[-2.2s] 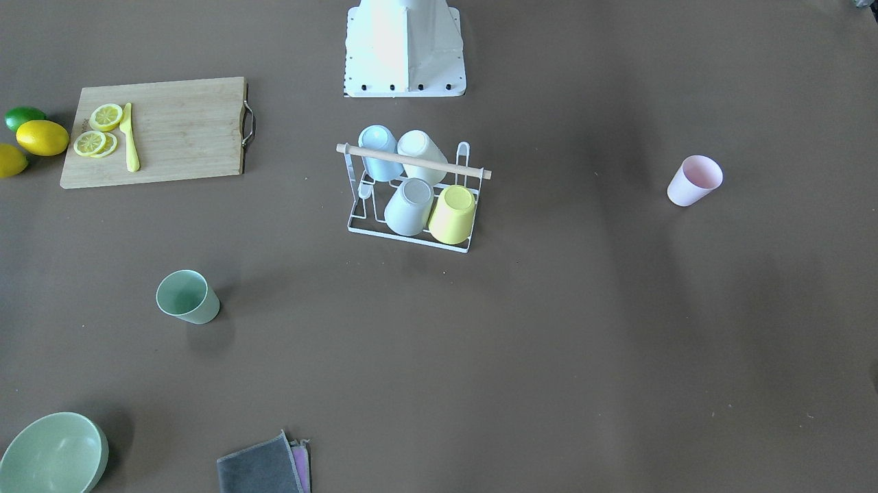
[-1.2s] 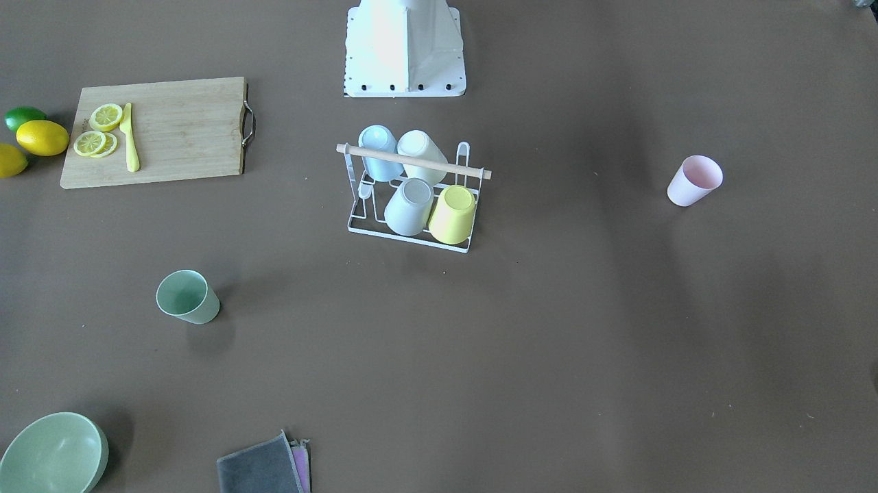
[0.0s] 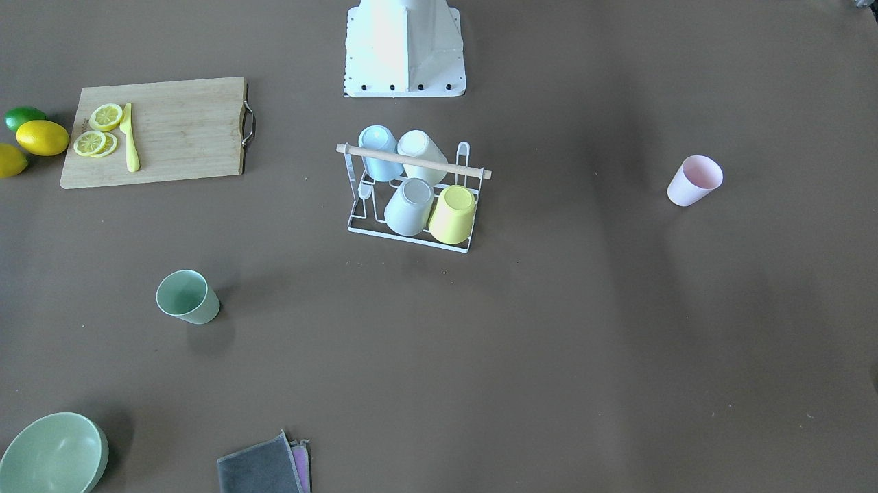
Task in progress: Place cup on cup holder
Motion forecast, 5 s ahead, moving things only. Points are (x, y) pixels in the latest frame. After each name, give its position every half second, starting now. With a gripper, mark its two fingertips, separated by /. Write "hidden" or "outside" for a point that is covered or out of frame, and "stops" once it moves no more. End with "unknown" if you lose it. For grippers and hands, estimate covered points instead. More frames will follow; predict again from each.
robot's left gripper: outside outside outside/(866, 176) outside/(827, 180) (844, 173)/(789, 172) (819, 160)/(761, 162) (811, 170)/(751, 163) (783, 186)/(730, 164) (745, 203)/(699, 177) (722, 216)/(681, 189) (722, 213)/(681, 187)
robot's right gripper: outside outside outside outside outside outside outside outside (26, 223)/outside (61, 256)/outside (148, 266)/(84, 294)

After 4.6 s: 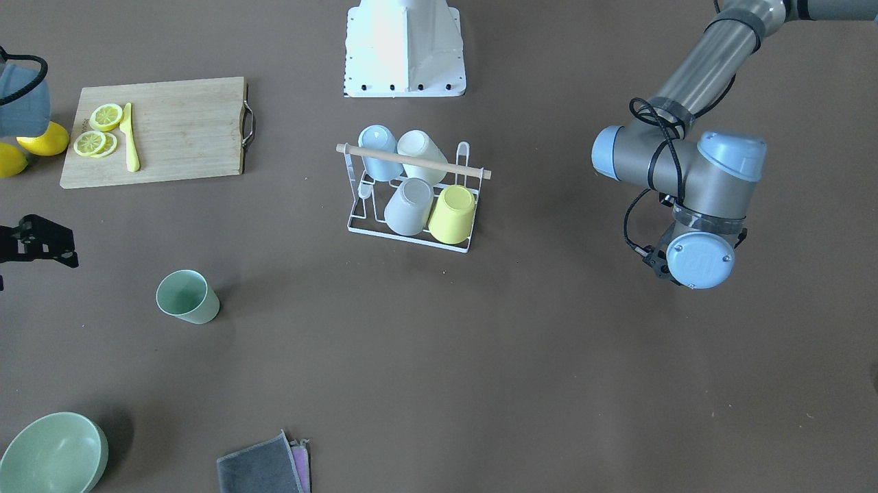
pink cup: hidden hidden hidden hidden hidden hidden hidden hidden (678, 200) (644, 183) (602, 163)
robot's left gripper: (722, 216)/(681, 190) (720, 210)/(679, 185) (717, 199)/(676, 177) (719, 190)/(677, 170) (716, 190)/(675, 170) (718, 189)/(678, 169) (719, 181)/(684, 164) (720, 184)/(686, 167) (697, 208)/(668, 185) (661, 190)/(632, 166) (619, 182)/(589, 154)
robot's right gripper: (75, 261)/(6, 283) (159, 270)/(98, 299) (179, 288)/(121, 318) (200, 324)/(141, 351) (213, 336)/(154, 356) (227, 307)/(170, 323) (214, 305)/(158, 328) (210, 306)/(154, 328) (210, 309)/(156, 331) (219, 305)/(166, 327) (232, 296)/(182, 318)

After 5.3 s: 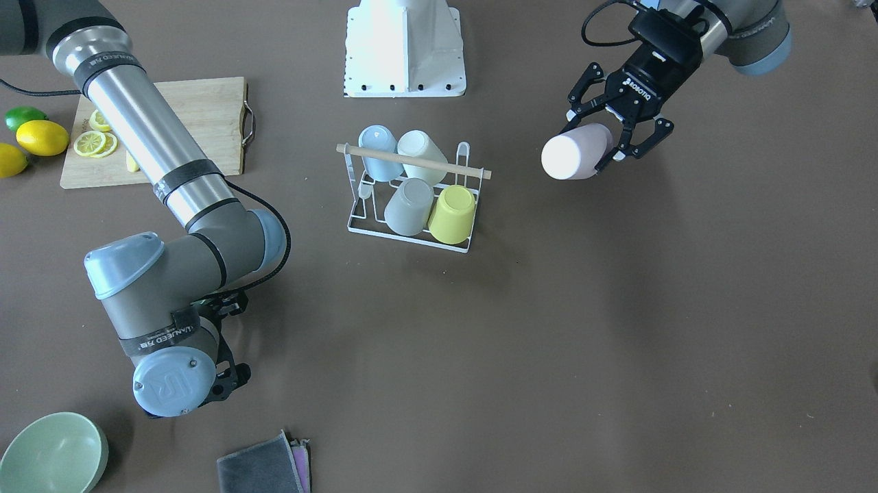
pink cup: (576, 152) (550, 137) (524, 122) (502, 122) (480, 124) (471, 131) (462, 137) (465, 149) (467, 160) stops
mint green cup: (188, 297) hidden hidden hidden (165, 307) (175, 302) (187, 297) (210, 302) (237, 305) (297, 293) (327, 249)
robot's left gripper: (596, 170)/(563, 141) (564, 148)/(528, 121) (537, 133)/(504, 109) (522, 127)/(487, 106) (497, 134)/(463, 114) (485, 141)/(452, 121) (480, 147)/(446, 128) (482, 150)/(444, 127) (492, 145)/(447, 118) (537, 161)/(493, 134) (637, 201)/(591, 173)
robot's right gripper: (227, 295)/(177, 318) (219, 293)/(169, 317) (216, 285)/(166, 308) (212, 284)/(171, 303) (190, 289)/(148, 308) (195, 295)/(152, 321) (212, 286)/(173, 318) (233, 286)/(196, 322) (259, 287)/(225, 324) (323, 278)/(292, 316) (359, 232)/(335, 275)

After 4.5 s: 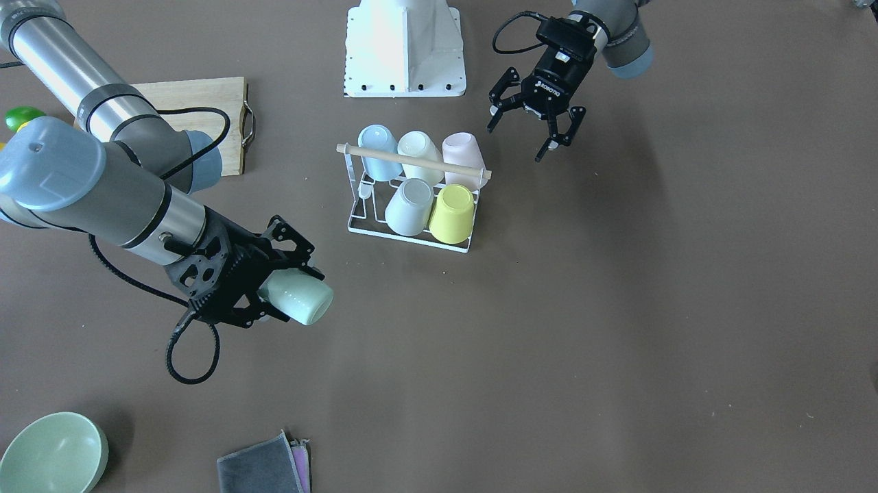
mint green cup: (296, 294) (326, 251) (354, 210) (366, 197) (378, 184) (383, 176) (377, 176) (370, 175) (366, 188) (364, 201) (364, 201)
robot's left gripper: (536, 160)/(491, 133) (633, 200)/(587, 172) (740, 184)/(692, 176) (822, 152)/(775, 167) outside/(854, 138) outside outside outside outside outside outside
robot's right gripper: (321, 279)/(290, 317) (358, 233)/(334, 276) (378, 193)/(361, 240) (393, 175)/(380, 219) (406, 166)/(394, 208) (402, 163)/(391, 204) (399, 165)/(388, 205) (387, 162)/(378, 203) (380, 156)/(368, 206) (375, 159)/(360, 213) (360, 221)/(335, 277)

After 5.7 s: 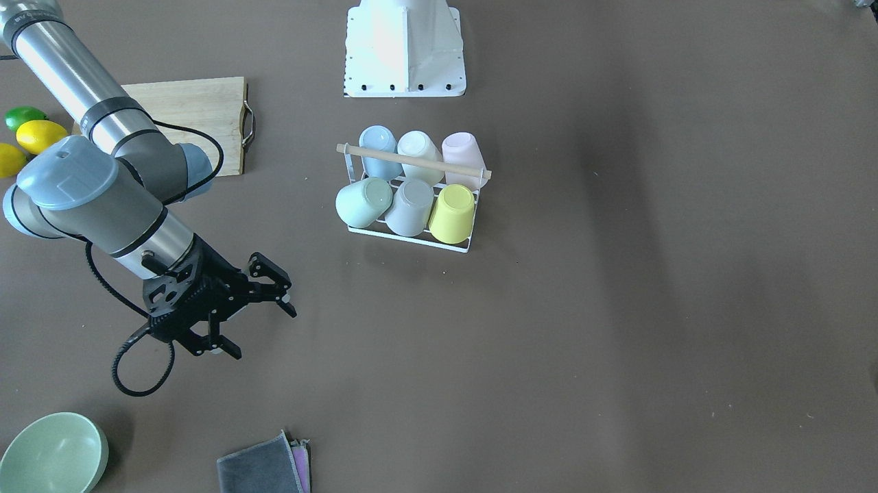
robot's right gripper: (293, 316)/(244, 354) (202, 331)/(138, 346) (138, 260)/(71, 267) (2, 217)/outside outside outside stops

